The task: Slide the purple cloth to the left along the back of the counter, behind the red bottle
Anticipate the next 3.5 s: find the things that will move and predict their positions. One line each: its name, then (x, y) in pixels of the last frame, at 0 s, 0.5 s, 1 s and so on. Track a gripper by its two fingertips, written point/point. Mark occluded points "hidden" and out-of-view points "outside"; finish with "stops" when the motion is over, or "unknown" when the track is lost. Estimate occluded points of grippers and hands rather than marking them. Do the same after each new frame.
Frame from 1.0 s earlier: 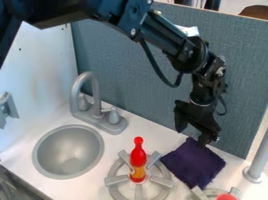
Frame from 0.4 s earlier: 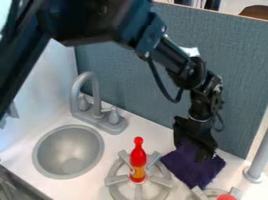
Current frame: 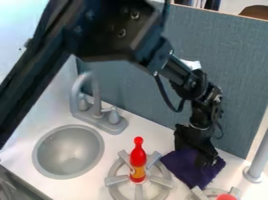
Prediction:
purple cloth: (193, 163) (193, 163) (189, 161) (175, 149) (158, 141) (155, 140) stops
black robot gripper: (178, 153)/(198, 167) (178, 156)/(197, 171) (174, 154)/(193, 168) (159, 144)/(178, 157) (139, 133)/(159, 145) (125, 128)/(148, 136) (128, 120)/(149, 129) (129, 125)/(150, 134)

